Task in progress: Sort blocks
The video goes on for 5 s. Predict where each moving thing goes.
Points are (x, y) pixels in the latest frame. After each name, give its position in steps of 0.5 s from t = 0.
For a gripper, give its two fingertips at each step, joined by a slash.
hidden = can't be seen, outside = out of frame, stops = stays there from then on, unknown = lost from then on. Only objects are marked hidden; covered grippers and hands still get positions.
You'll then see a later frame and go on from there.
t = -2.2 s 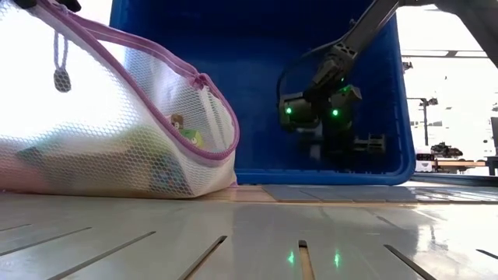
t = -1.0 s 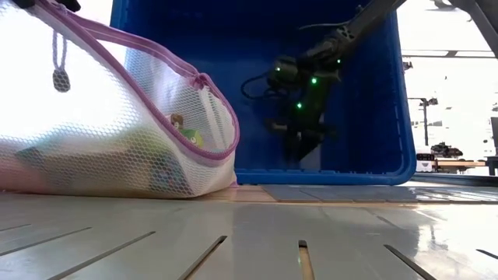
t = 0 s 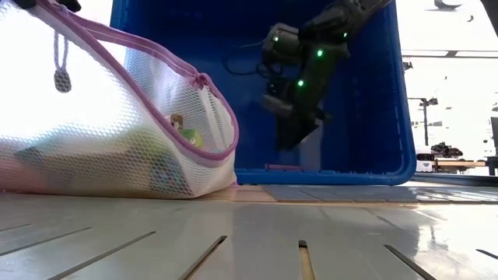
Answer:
blue plastic bin: (259, 81) (259, 81) (258, 81) (256, 81) (255, 81) (255, 81) (255, 81) (255, 81) (255, 81) (265, 80) (282, 79)
pink block: (283, 167) (283, 167) (278, 166) (272, 164) (238, 47) (162, 18) (88, 128) (80, 135) stops
yellow-green block: hidden hidden hidden hidden hidden hidden hidden hidden hidden (232, 169) (254, 168)
robot's right gripper: (276, 159)/(285, 160) (285, 165)/(282, 161) (279, 179)/(277, 179) (274, 185)/(272, 185) (253, 93)/(250, 96) outside (123, 56)/(145, 80) (178, 29)/(196, 45) (184, 131)/(203, 138) (164, 178)/(184, 176) (204, 166)/(221, 160)

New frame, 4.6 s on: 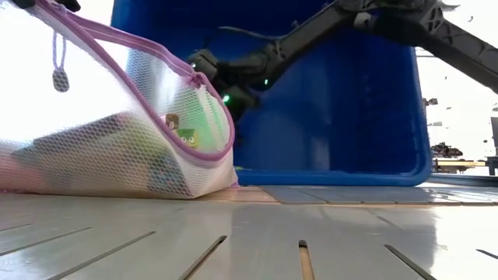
blue plastic bin: (267, 80) (286, 79) (287, 79) (288, 79) (293, 79) stops
pink block: (80, 135) (80, 135) (85, 133) (90, 131) (97, 140) (91, 142) (86, 144) (83, 147) stops
teal animal block: hidden (246, 167) (253, 166) (261, 165) (276, 181) (282, 184) (282, 185) (283, 186) hidden hidden hidden
yellow-green block: (232, 169) (260, 168) (272, 166) (283, 165) (272, 166) stops
robot's left gripper: (36, 3)/outside (36, 3)/outside (36, 3)/outside (36, 3)/outside (95, 28)/(95, 25) (71, 25)/(69, 22) (67, 25)/(65, 21) stops
robot's right gripper: (177, 183)/(197, 179) (211, 170)/(229, 164) (242, 179)/(262, 174) (263, 170)/(284, 167) (261, 157)/(282, 156) (240, 150)/(258, 149) (248, 145)/(275, 149) (261, 189)/(290, 189) (265, 209)/(284, 206) (278, 145)/(285, 144) outside

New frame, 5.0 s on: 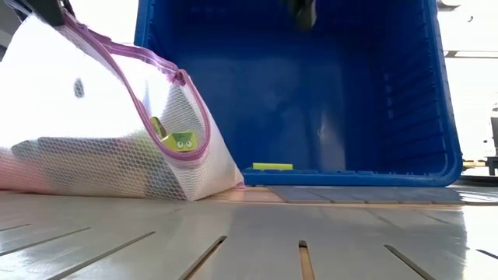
teal animal block: hidden (142, 35) (118, 79) (93, 123) (88, 131) stops
robot's right gripper: outside (141, 50)/(153, 66) (138, 61)/(153, 81) outside/(162, 18) (303, 39)/(312, 45) (321, 128)/(328, 132) (305, 103)/(311, 109) (309, 108)/(311, 108) (273, 152)/(272, 151) (266, 170)/(265, 169) (267, 188)/(266, 187)

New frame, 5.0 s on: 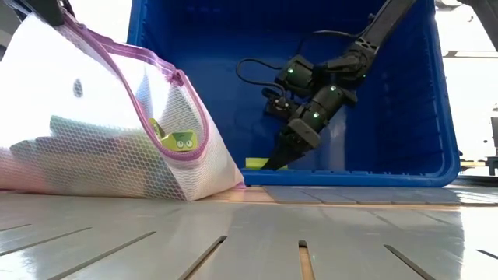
yellow-green block: (266, 163) (276, 151) hidden hidden hidden (121, 40) (121, 58) (121, 81) (122, 84) (128, 106) (134, 132)
robot's right gripper: (267, 188)/(266, 187) (272, 175)/(271, 174) (280, 98)/(279, 99) (301, 44)/(298, 47) outside (93, 14)/(97, 19) (110, 64)/(124, 74) (114, 22)/(128, 35) (125, 39)/(131, 50) (131, 75)/(138, 80) (134, 13)/(139, 22)

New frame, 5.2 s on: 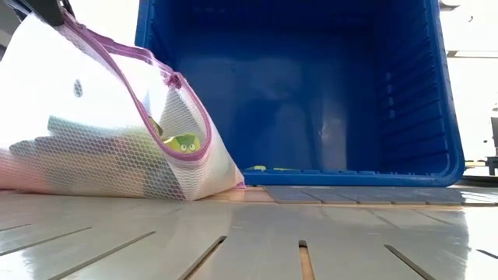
yellow-green block: (254, 169) (254, 169) (254, 169) (254, 169) (254, 169) (254, 169) (250, 163) (245, 153) (230, 104) (219, 58) (218, 42)
robot's right gripper: outside/(192, 5) (310, 51)/(306, 55) (322, 106)/(321, 107) (292, 138)/(292, 136) (260, 147)/(270, 147) (244, 169)/(258, 168) (245, 187)/(256, 186) (245, 179)/(250, 177) (229, 114)/(234, 114) (222, 79)/(227, 80) (226, 52)/(229, 55)

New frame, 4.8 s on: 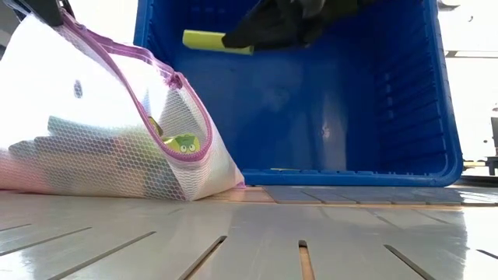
yellow-green block: (218, 42) hidden hidden hidden hidden (119, 101) (100, 109) (80, 117) (76, 119) stops
yellow-green block: (285, 170) (285, 170) (285, 170) (285, 170) (285, 170) (285, 170) (285, 170) (285, 170) (285, 170) (285, 170) (296, 170)
robot's right gripper: (223, 63)/(227, 65) (229, 22)/(231, 29) outside (145, 44)/(156, 54) (137, 69)/(149, 78) (130, 77)/(149, 91) (190, 46)/(203, 56) (258, 95)/(267, 96) (255, 139)/(270, 141) (264, 164)/(290, 166) (269, 177)/(295, 177)

